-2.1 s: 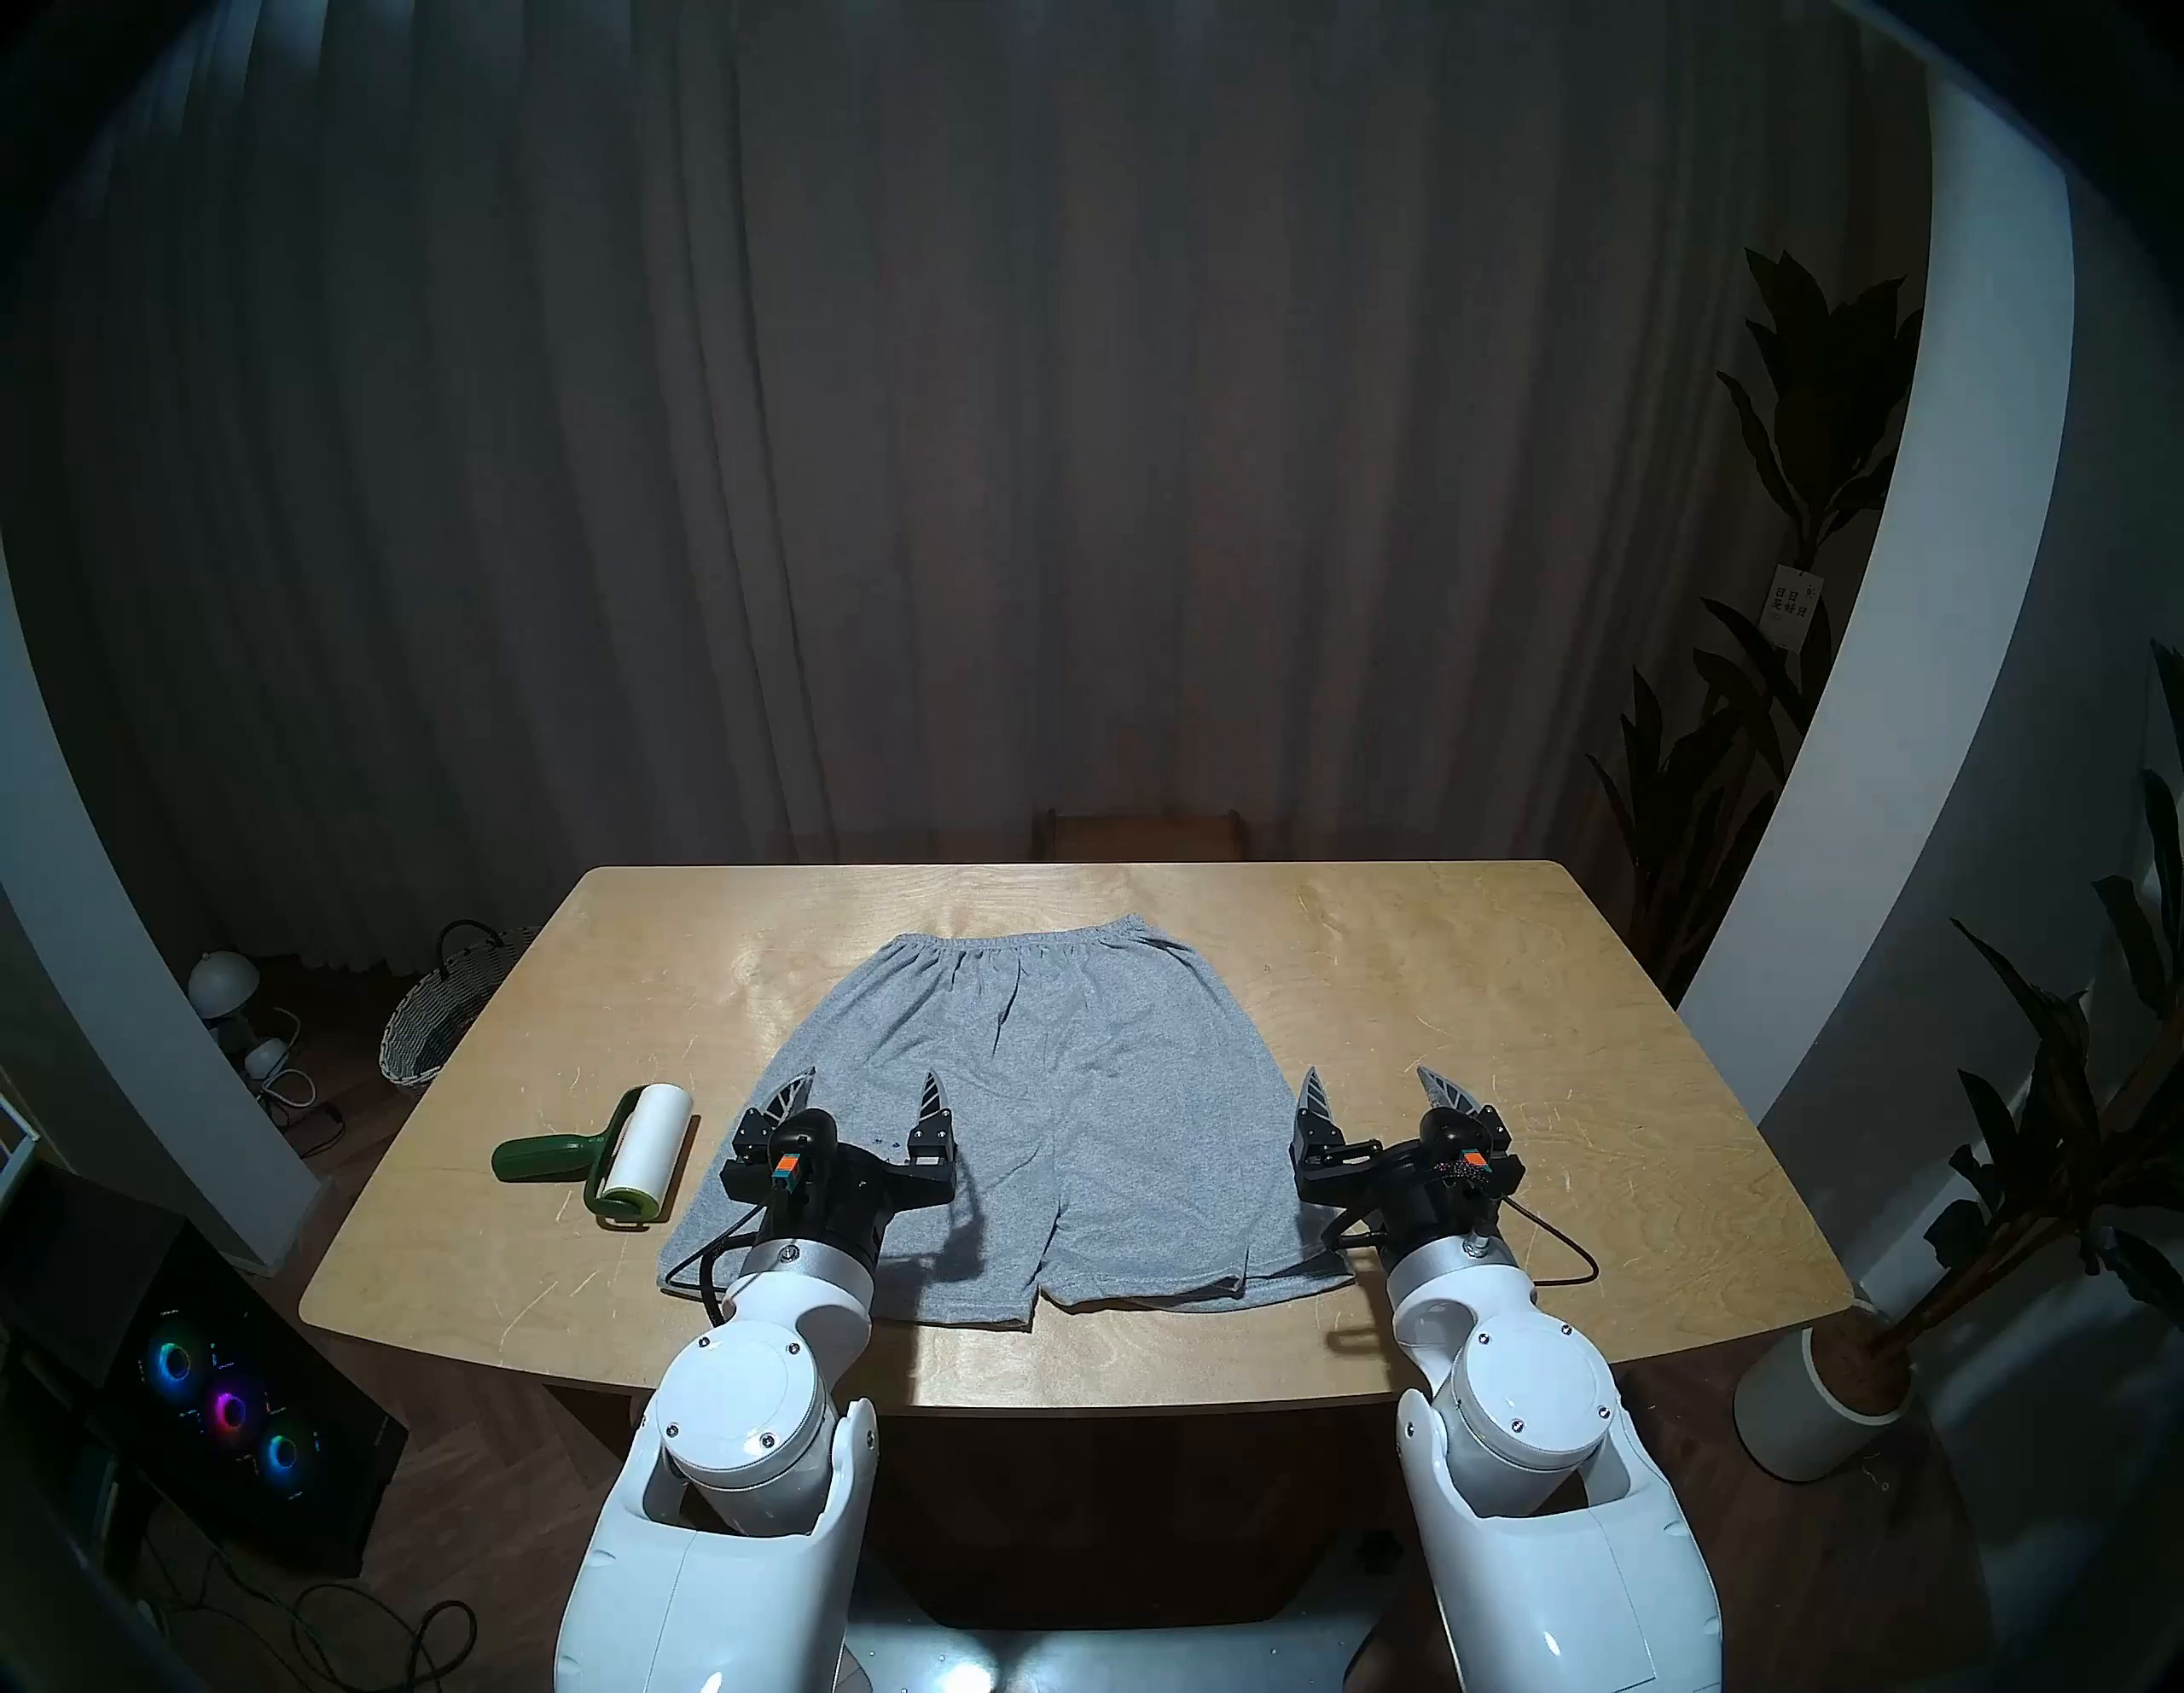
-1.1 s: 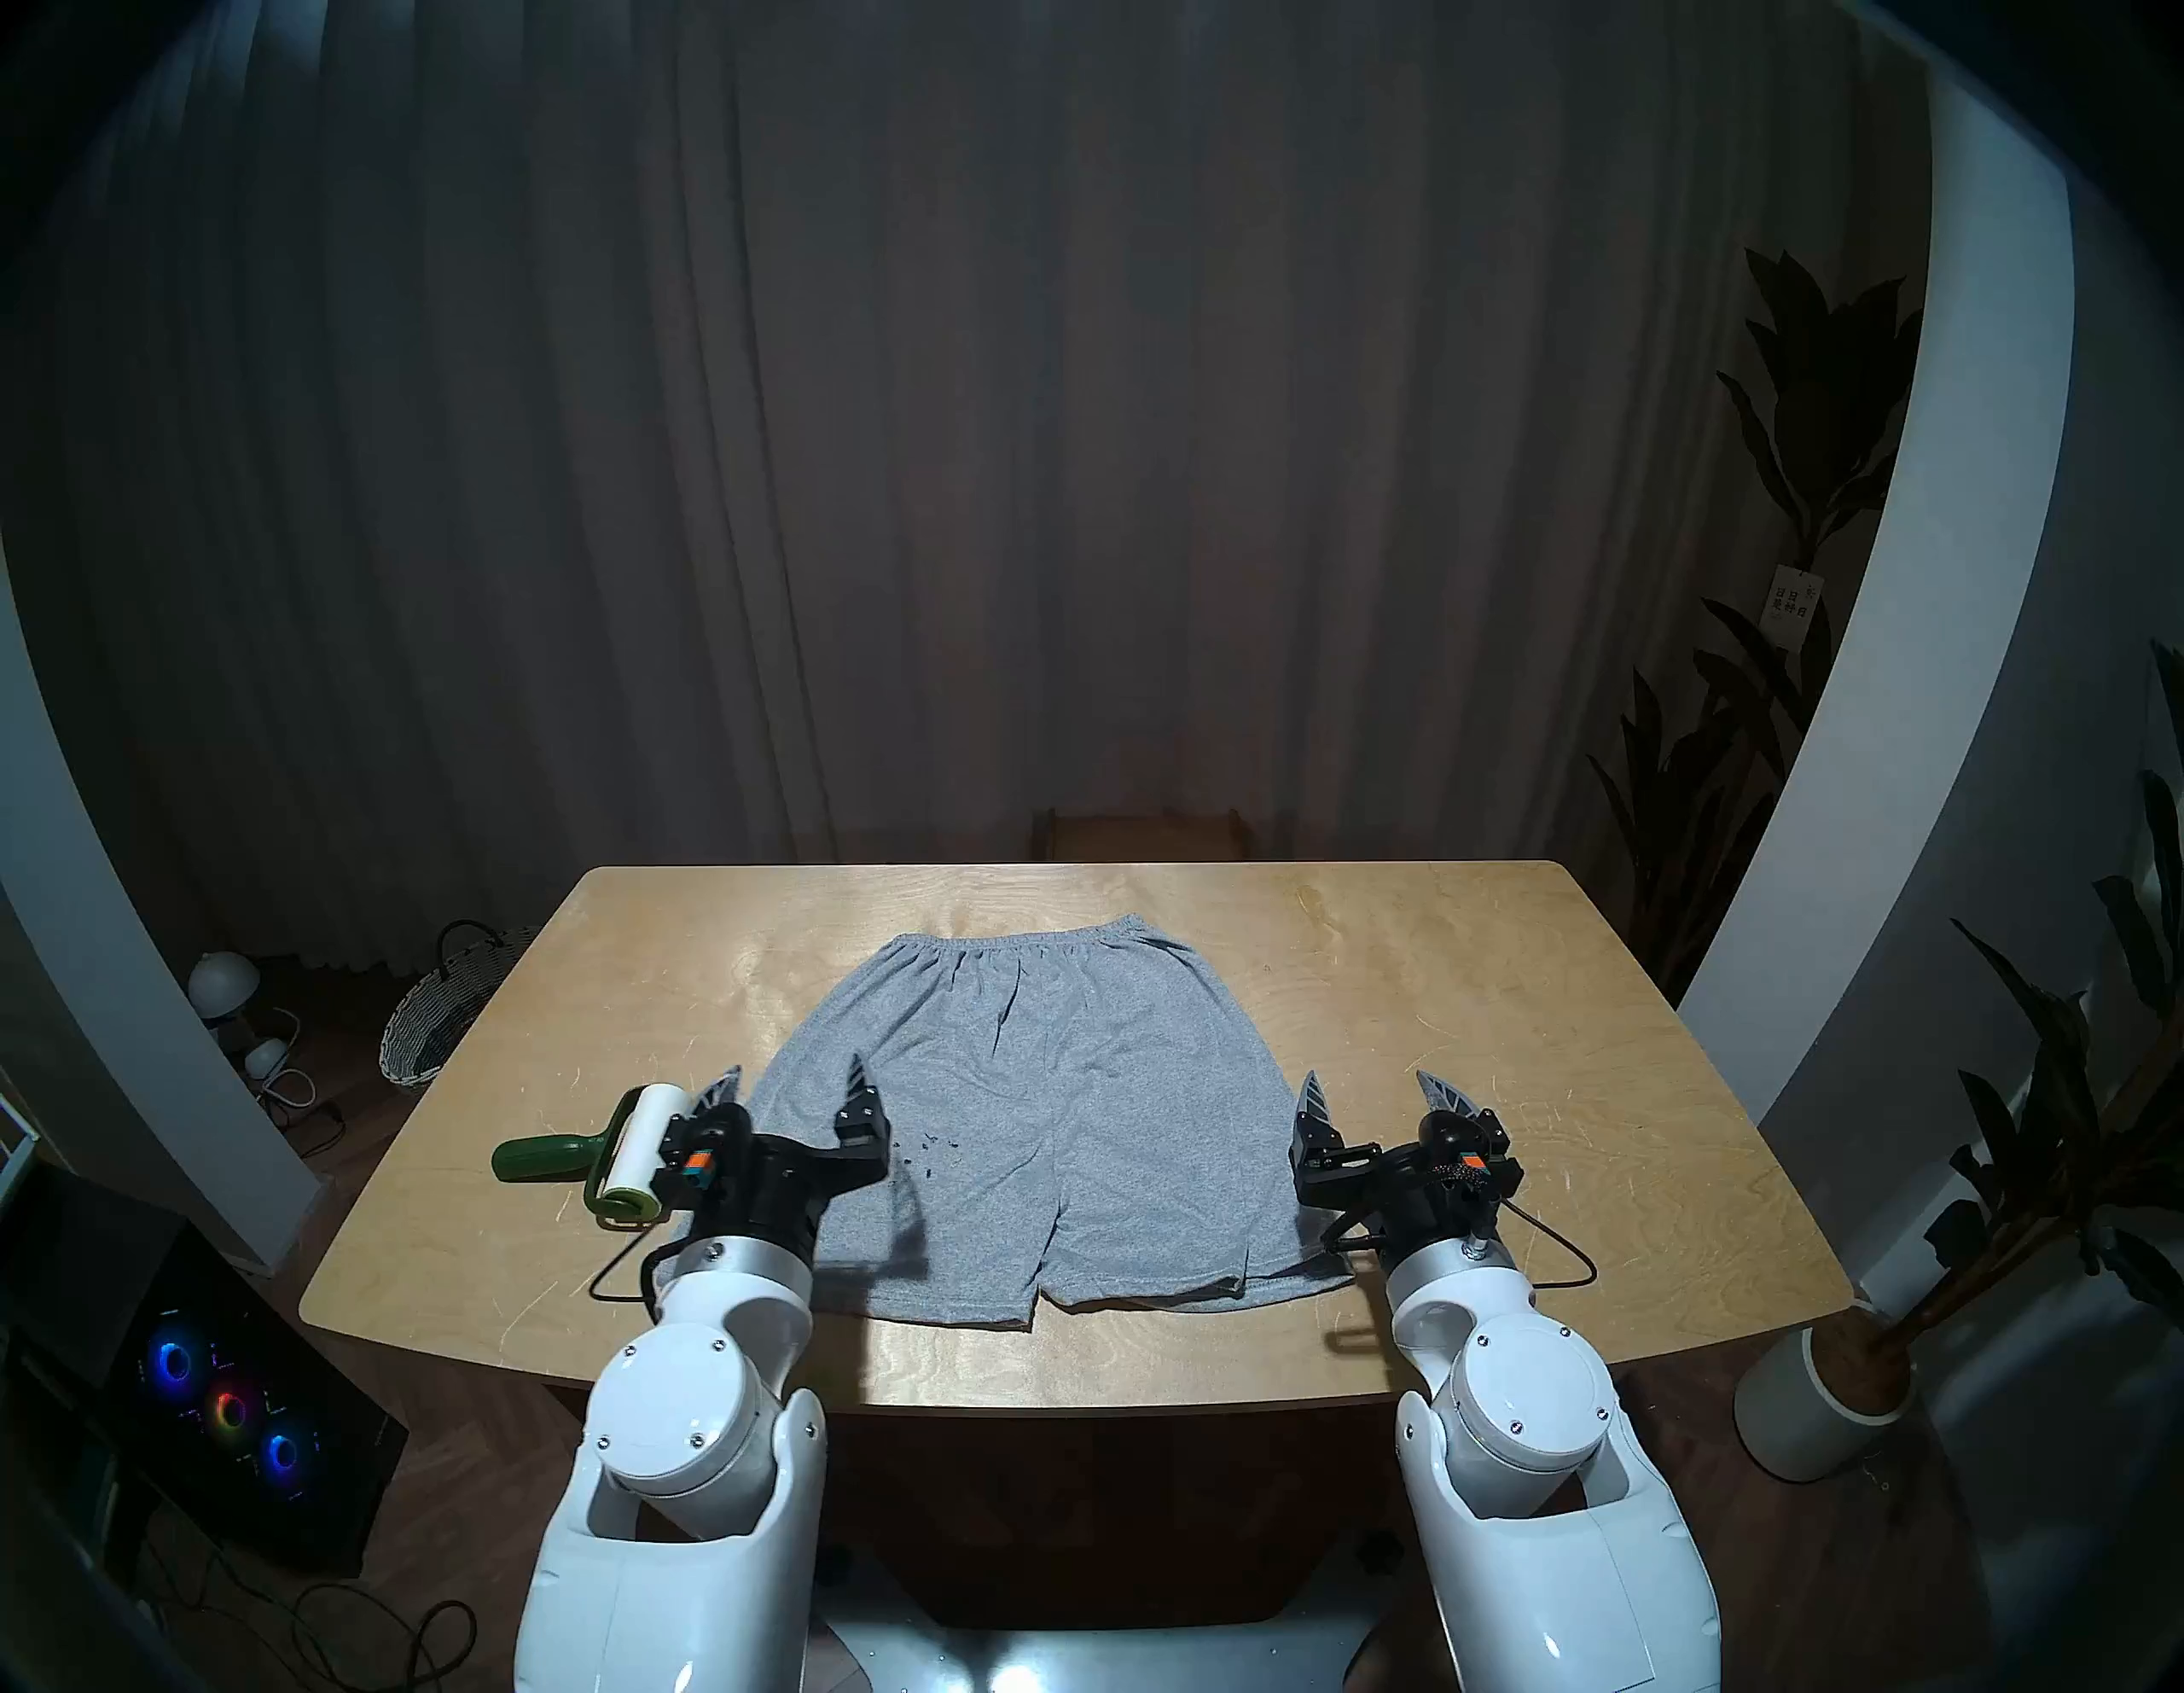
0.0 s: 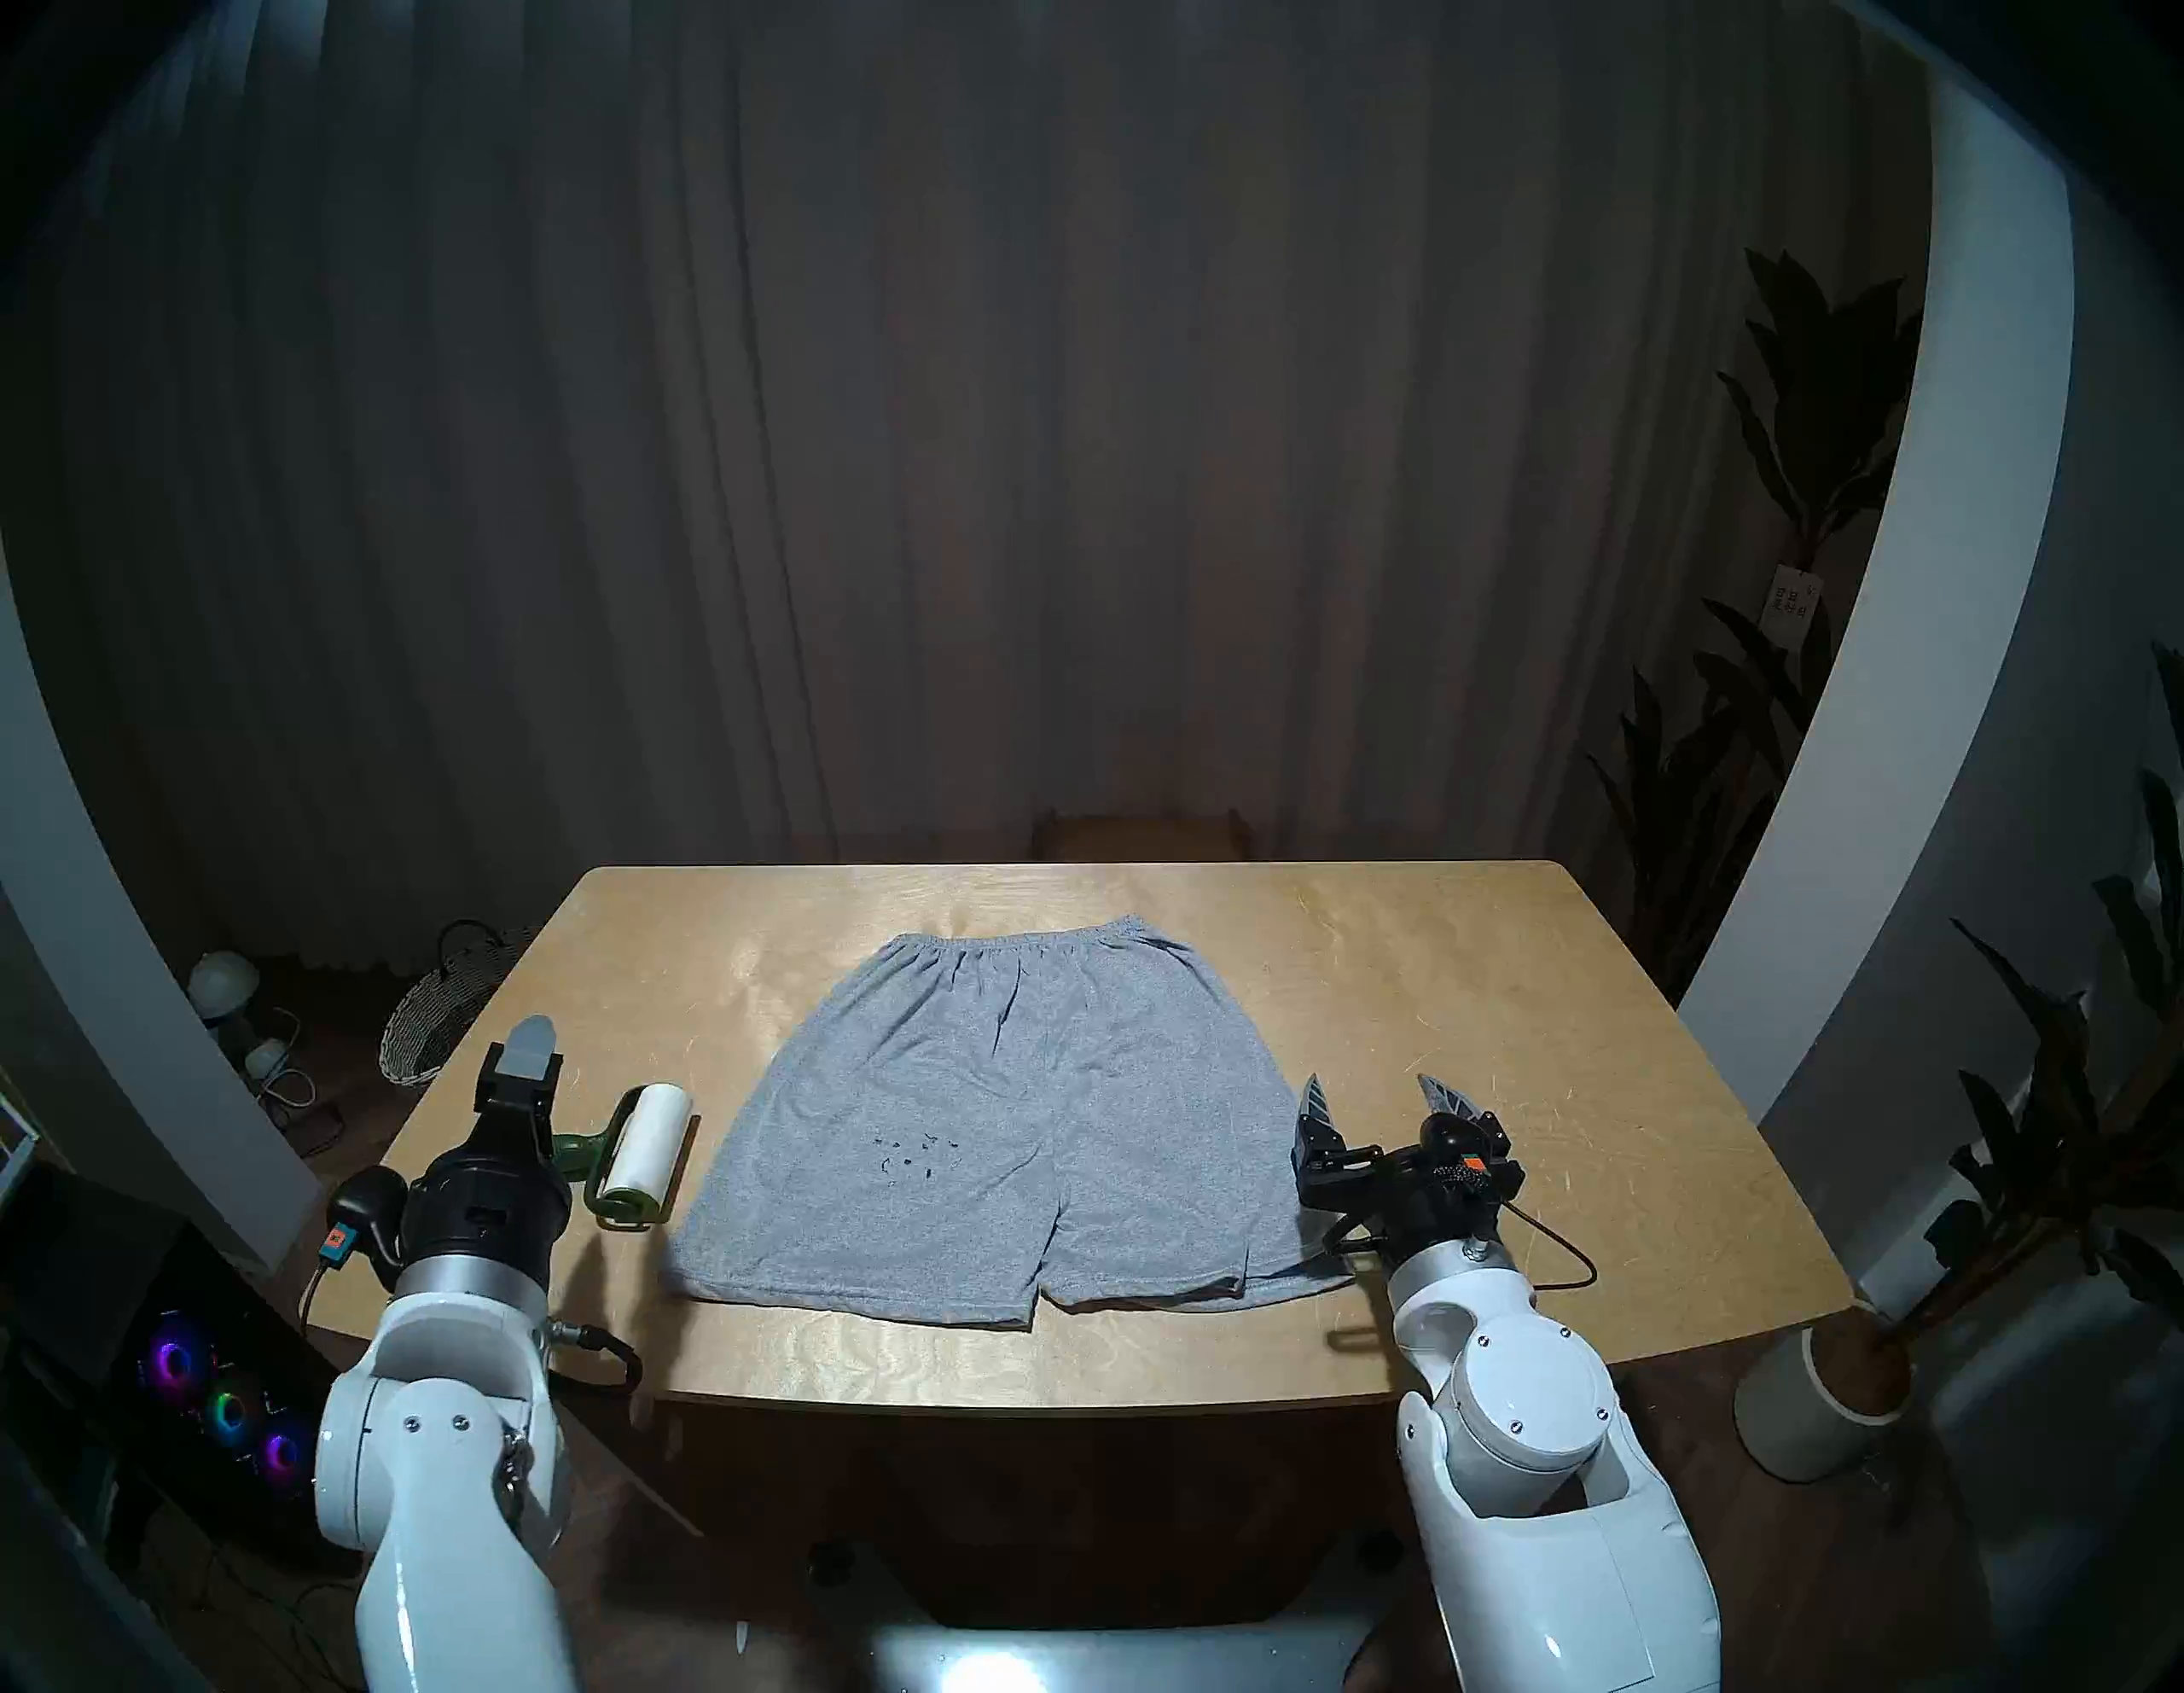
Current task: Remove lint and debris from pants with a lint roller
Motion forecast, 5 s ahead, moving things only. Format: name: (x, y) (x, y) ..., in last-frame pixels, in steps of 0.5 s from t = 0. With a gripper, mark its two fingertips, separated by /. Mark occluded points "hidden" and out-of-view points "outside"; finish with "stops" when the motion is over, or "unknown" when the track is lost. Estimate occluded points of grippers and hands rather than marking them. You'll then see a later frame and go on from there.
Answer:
robot's left gripper: (527, 1113)/(544, 1024) (542, 1155)/(526, 1068) (529, 1199)/(513, 1106) (550, 1215)/(540, 1116) (582, 1218)/(568, 1120) (570, 1219)/(557, 1123) (575, 1184)/(566, 1097) (576, 1157)/(570, 1080) (577, 1144)/(570, 1073) (577, 1141)/(571, 1073) (575, 1122)/(573, 1094)
robot's right gripper: (1413, 1077)/(1313, 1078) (1502, 1062)/(1399, 1072) (1533, 1030)/(1429, 1047) (1548, 1018)/(1441, 1031) (1562, 1014)/(1451, 1022) (1572, 1010)/(1457, 1019) (1572, 1000)/(1453, 1010) stops

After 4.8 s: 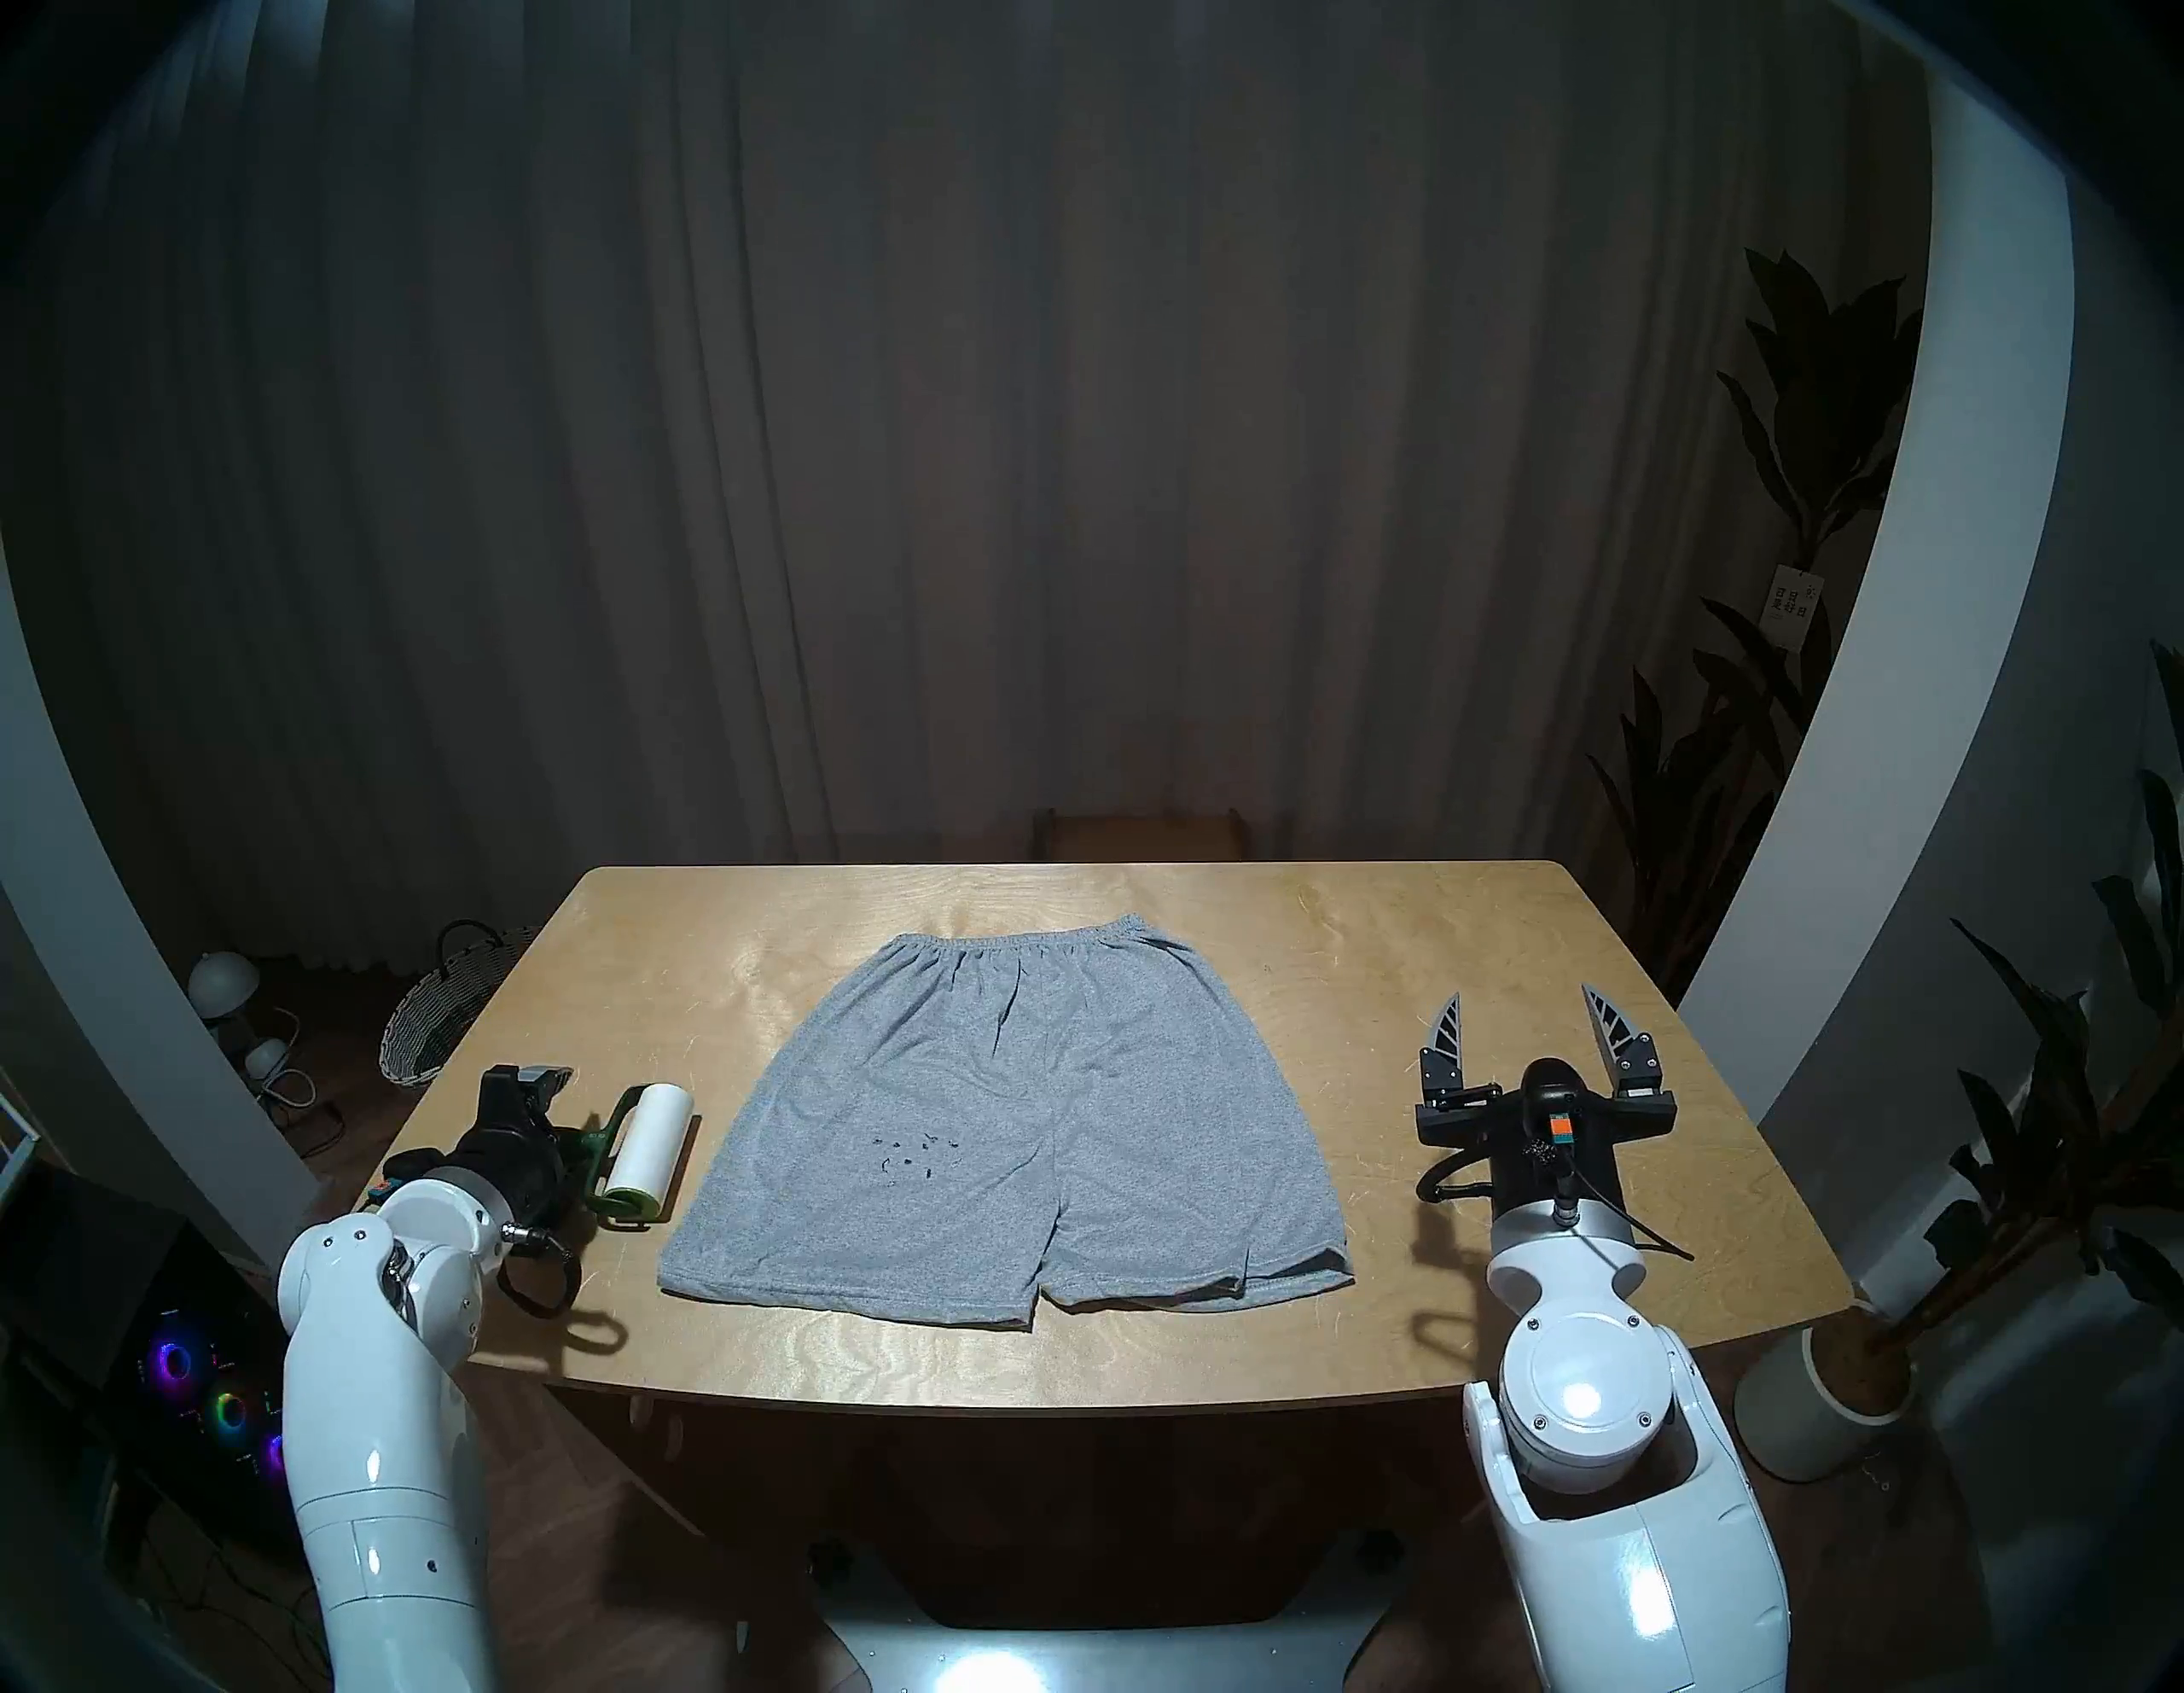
green and white lint roller: (611, 1154) (620, 1148) (630, 1141) (593, 1088) (657, 1067) (724, 1072) (783, 1080) (836, 1074) (879, 1075) (900, 1080) (916, 1086)
robot's left gripper: (577, 1140)/(571, 1075) (574, 1119)/(572, 1096) (587, 1115)/(586, 1102) (553, 1066)/(551, 1053) (622, 1015)/(619, 1004) (705, 1029)/(704, 1017) (756, 1036)/(756, 1024) (804, 1031)/(806, 1019) (849, 1029)/(853, 1017) (866, 1045)/(872, 1033) (883, 1040)/(889, 1029)
robot's right gripper: (1576, 988)/(1456, 996) (1580, 995)/(1461, 1003) (1580, 1004)/(1463, 1010) (1567, 1014)/(1453, 1020) (1457, 1008)/(1345, 1020) (1287, 1038)/(1183, 1069) (1227, 1027)/(1134, 1063) (1178, 1031)/(1095, 1075) (1175, 1035)/(1095, 1080) (1174, 1049)/(1100, 1102) (1171, 1053)/(1097, 1107)

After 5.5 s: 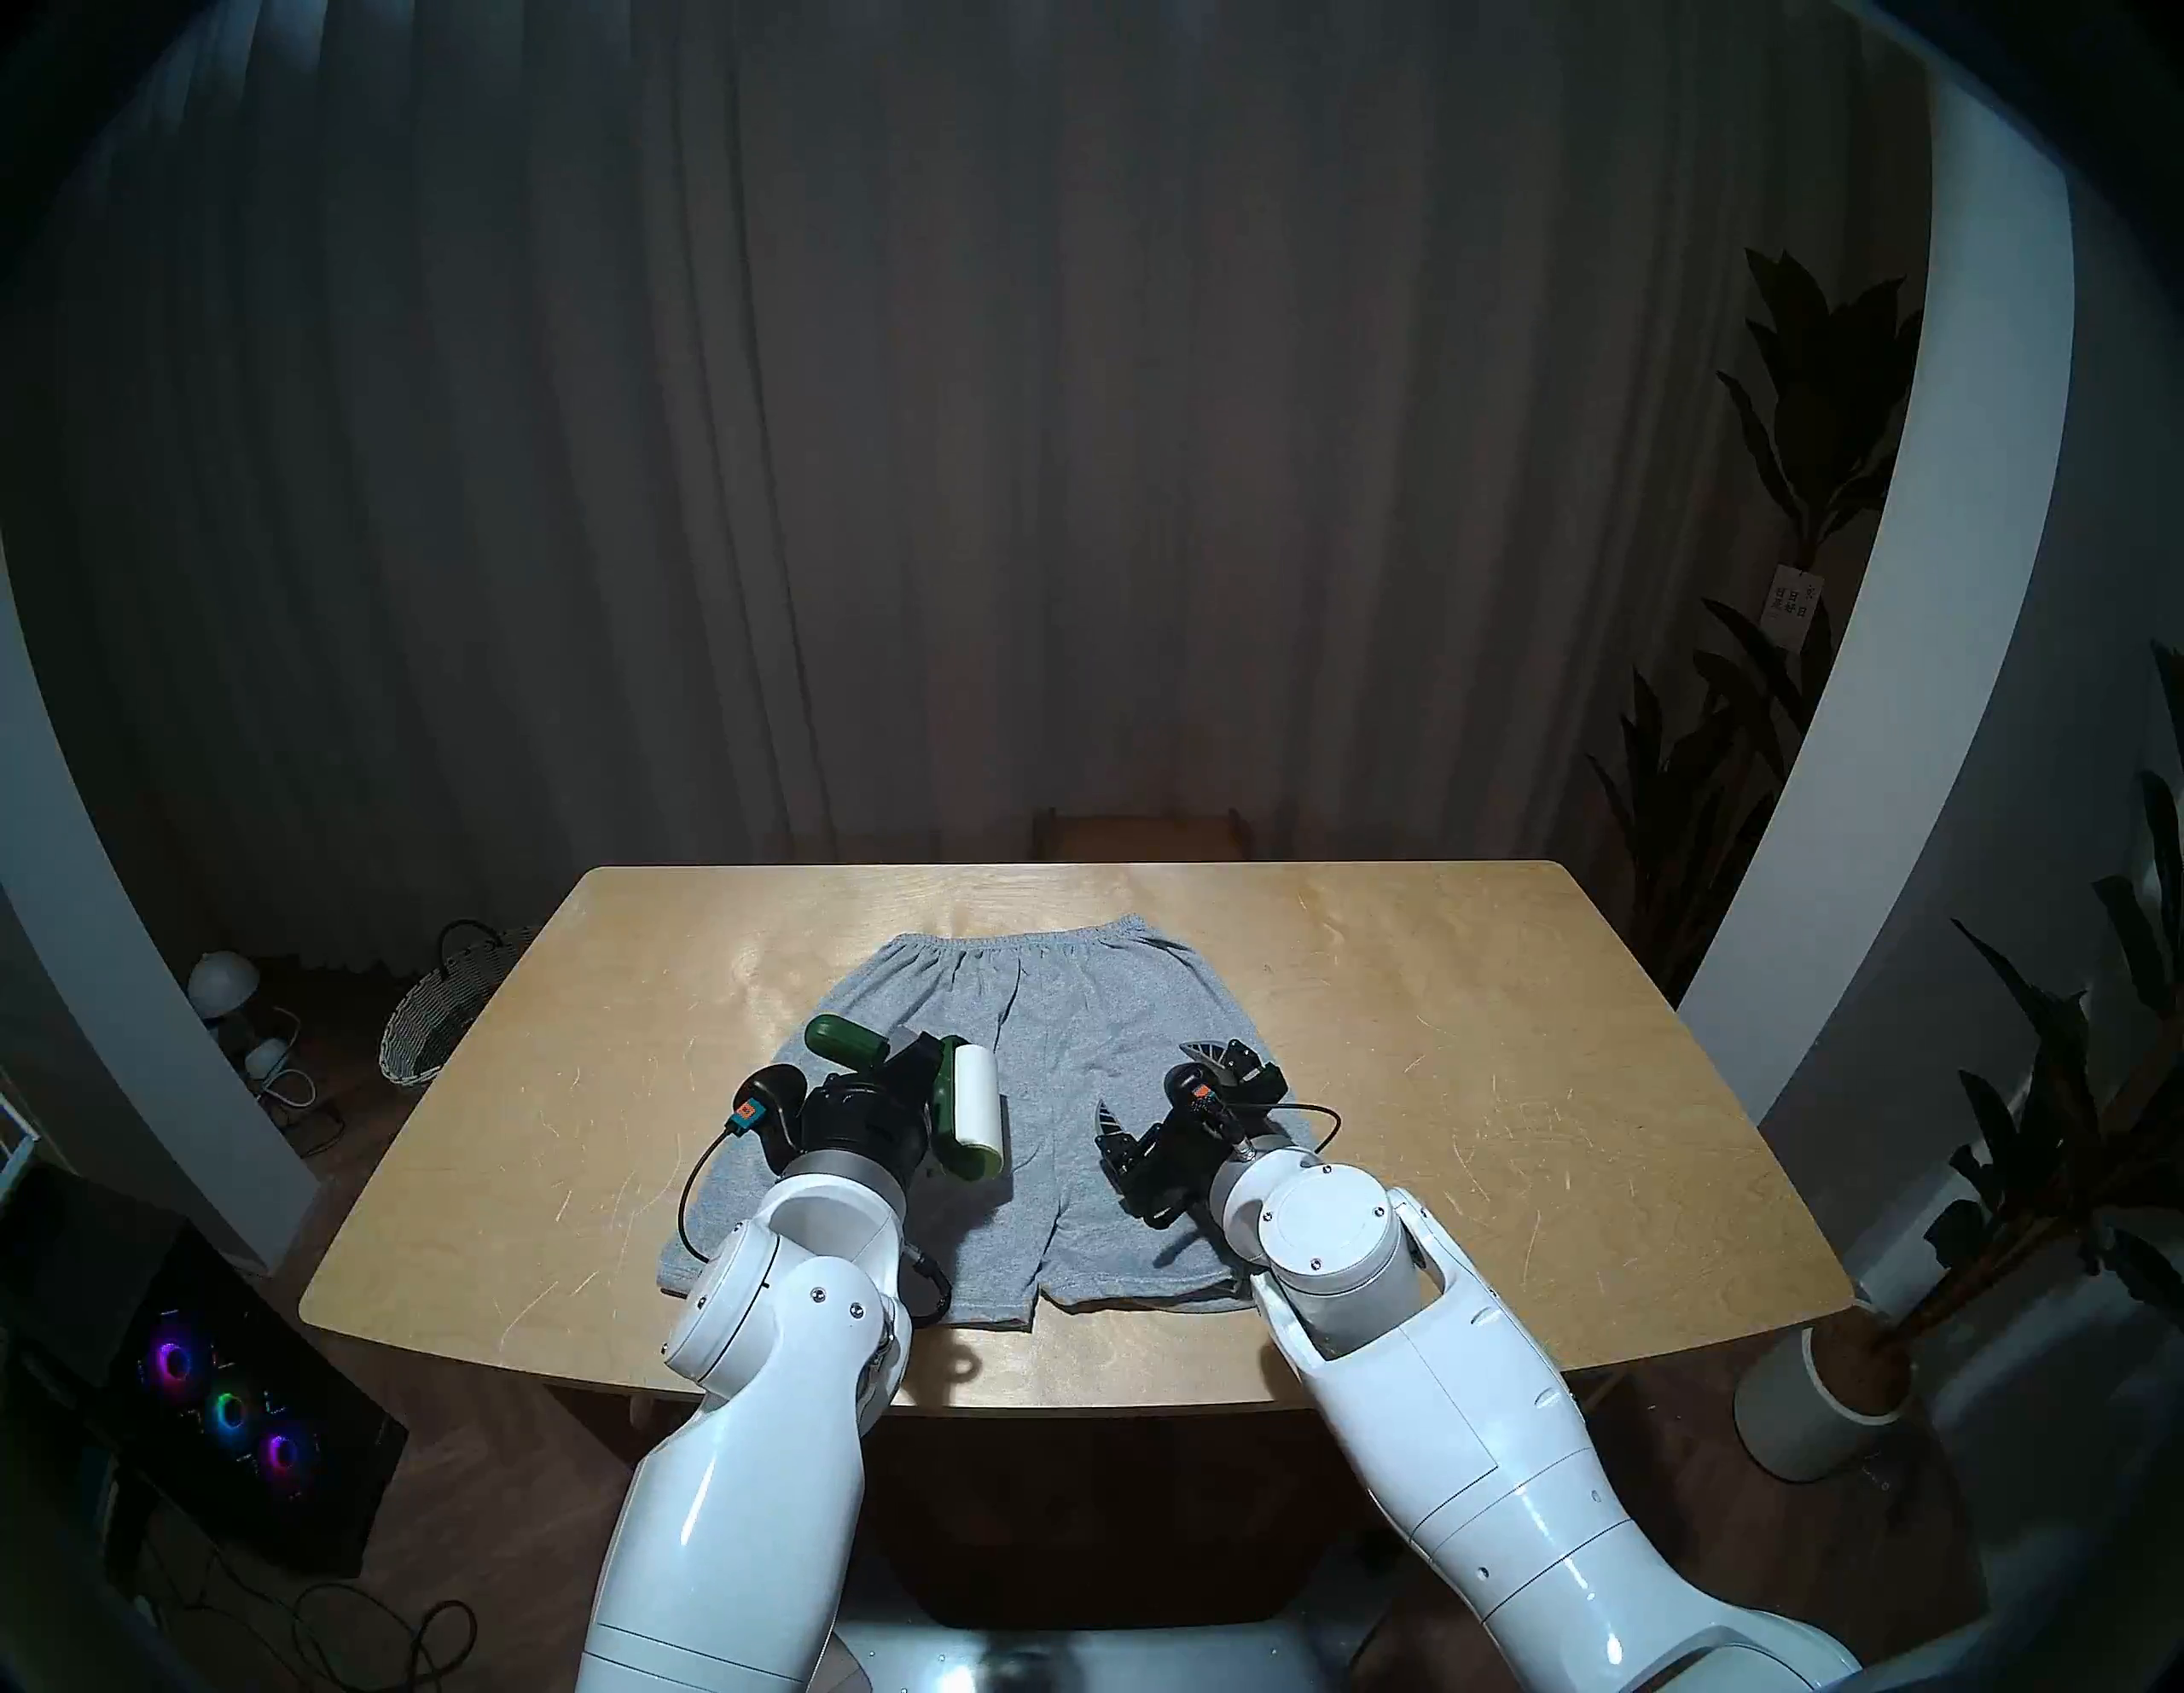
green and white lint roller: (932, 1092) (937, 1104) (942, 1116) (942, 1124) (920, 1128) (880, 1132) (842, 1127) (800, 1123) (736, 1126) (691, 1129) (659, 1118)
robot's left gripper: (901, 1041)/(908, 1031) (929, 1041)/(939, 1033) (925, 1063)/(936, 1056) (917, 1064)/(928, 1058) (898, 1071)/(908, 1065) (856, 1083)/(866, 1076) (820, 1079)/(829, 1072) (779, 1070)/(788, 1063) (710, 1079)/(720, 1072) (677, 1078)/(686, 1071) (637, 1075)/(645, 1068)

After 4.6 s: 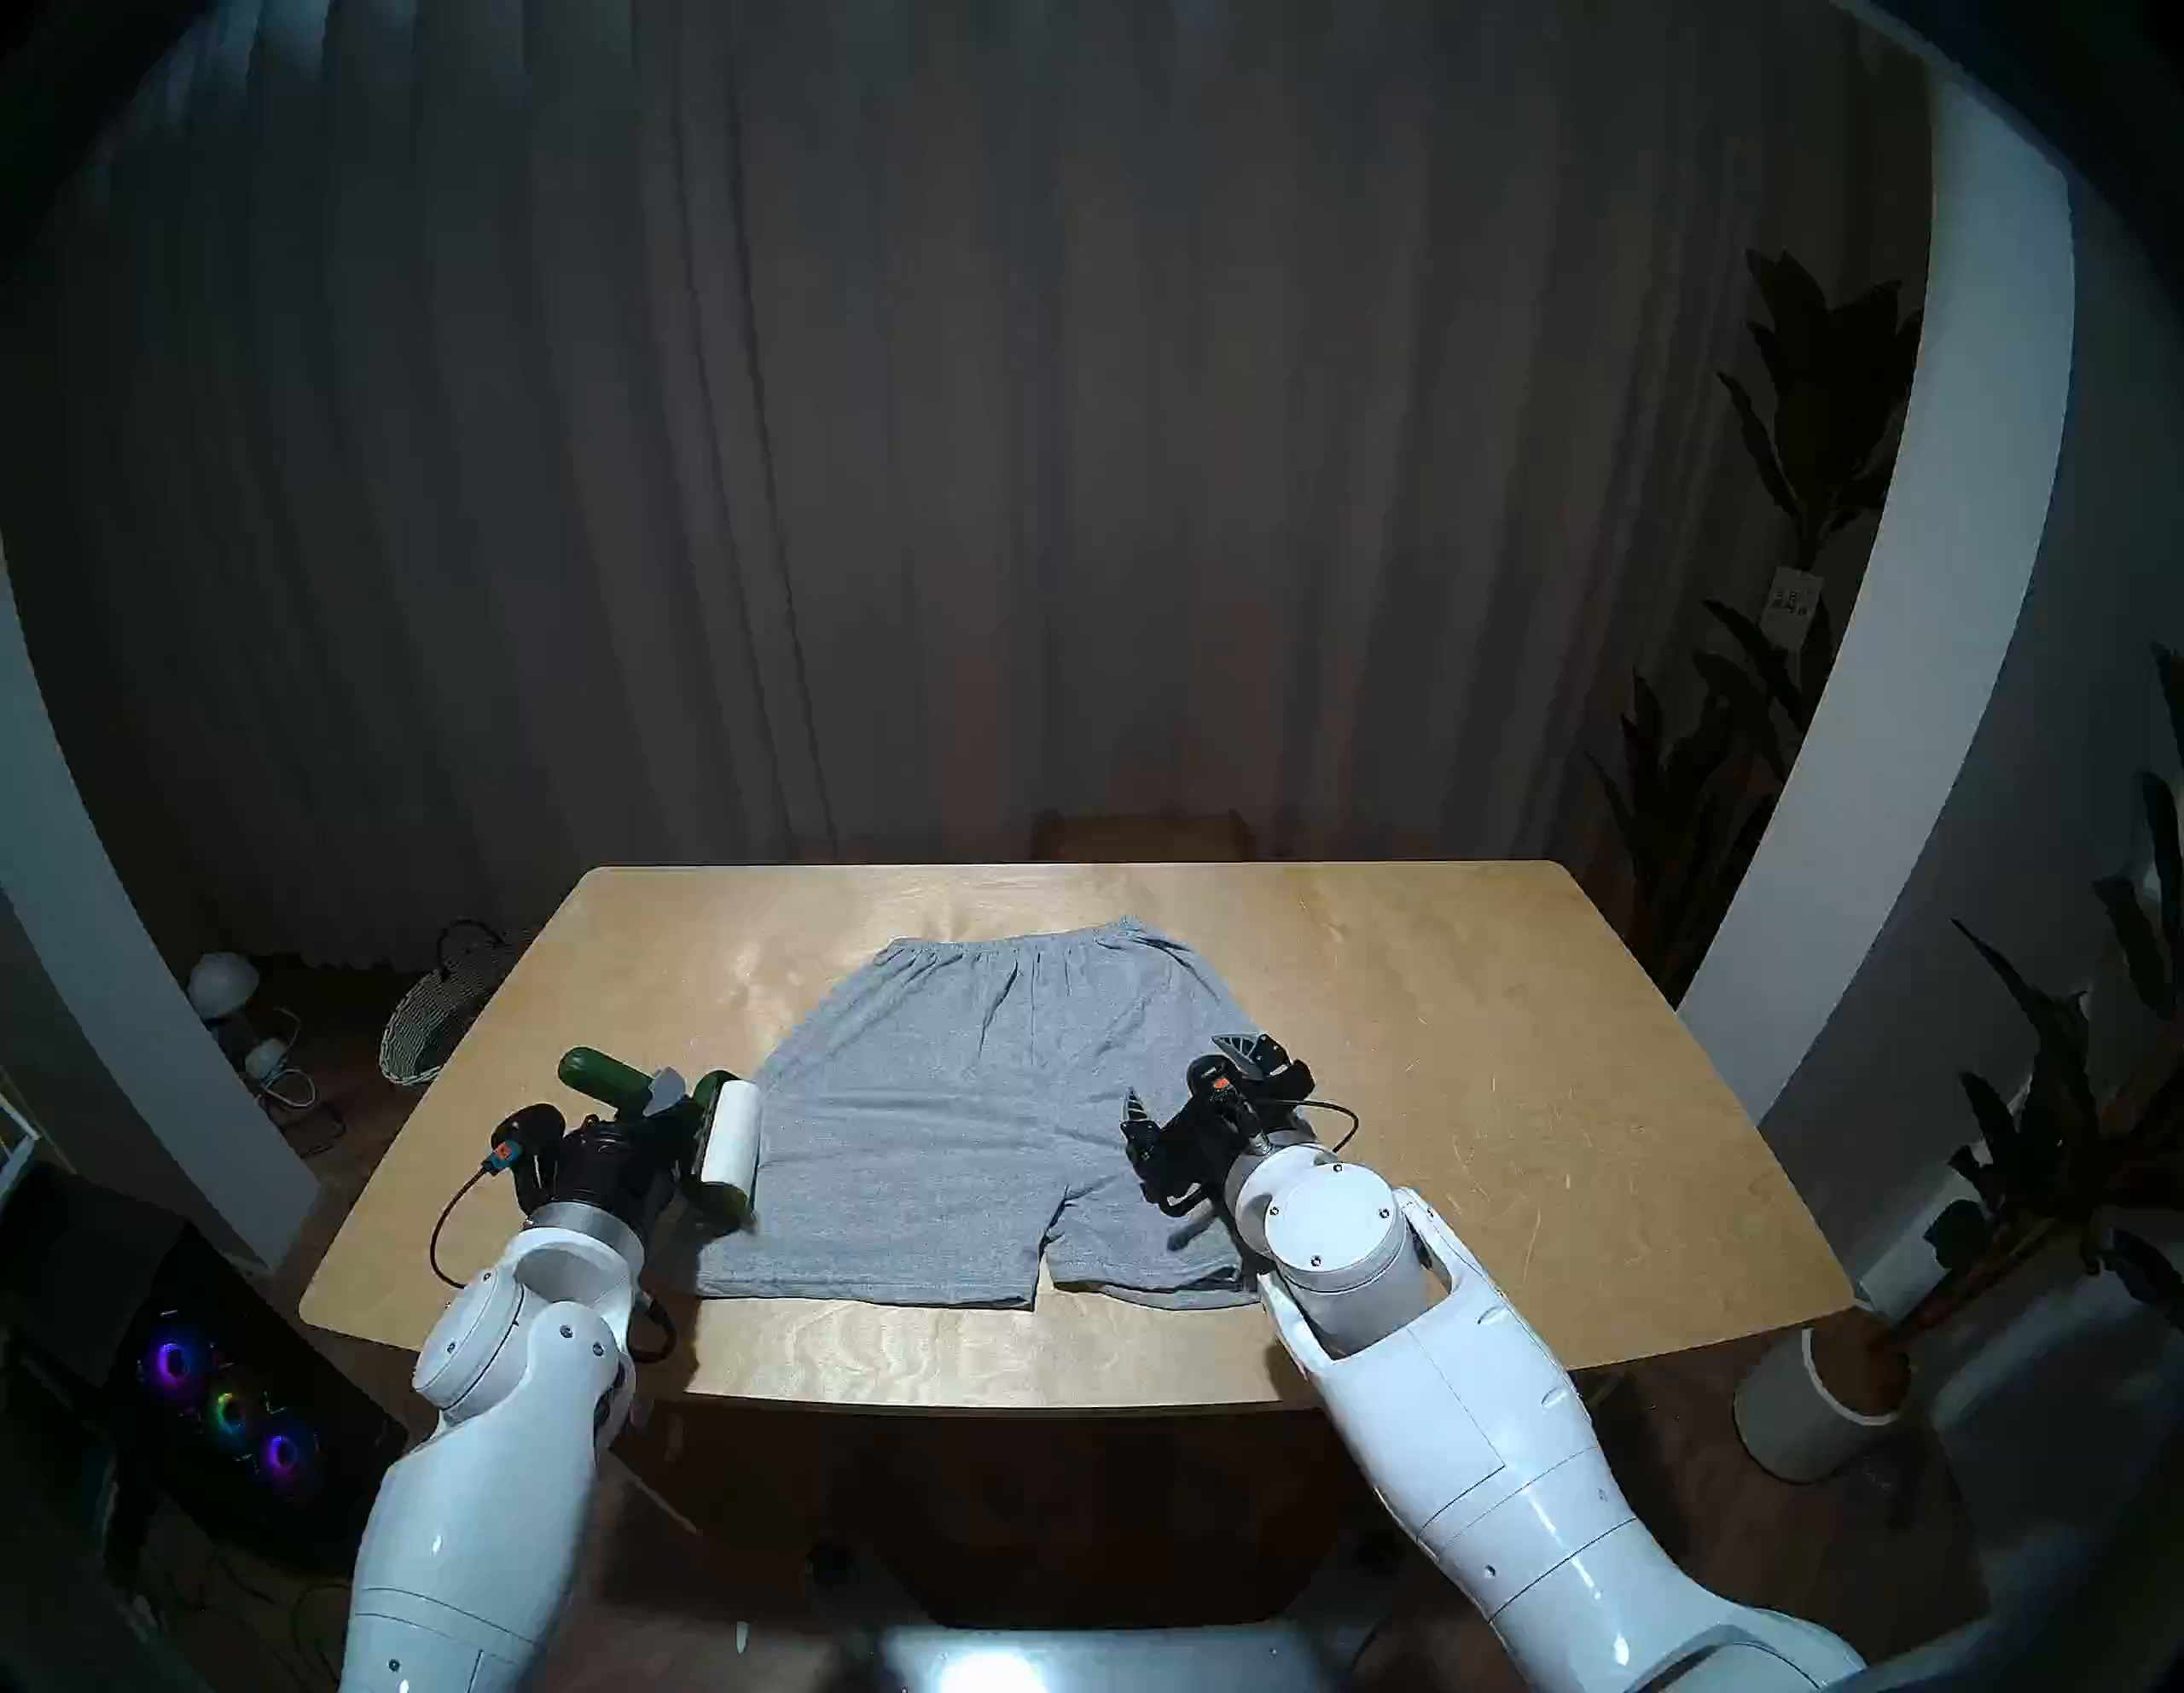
green and white lint roller: (682, 1130) (653, 1115) (623, 1100) (594, 1085) (618, 1075) (628, 1055) (619, 1043) (635, 1042) (656, 1039) stops
robot's left gripper: (667, 1076)/(677, 1069) (628, 1074)/(636, 1067) (564, 1053)/(570, 1045) (563, 1041)/(566, 1032) (584, 1031)/(585, 1022) (596, 1016)/(594, 1006) (594, 1011)/(592, 1001) (623, 1029)/(620, 1018) (638, 1025)/(636, 1014) stops
robot's right gripper: (1209, 1045)/(1132, 1092) (1212, 1045)/(1135, 1092) (1216, 1045)/(1139, 1092) (1236, 1067)/(1157, 1109) (1255, 1022)/(1167, 1051) (1347, 970)/(1254, 981) (1437, 929)/(1344, 931) (1457, 914)/(1363, 916) (1460, 910)/(1363, 914) (1471, 909)/(1371, 910) (1480, 911)/(1379, 910)

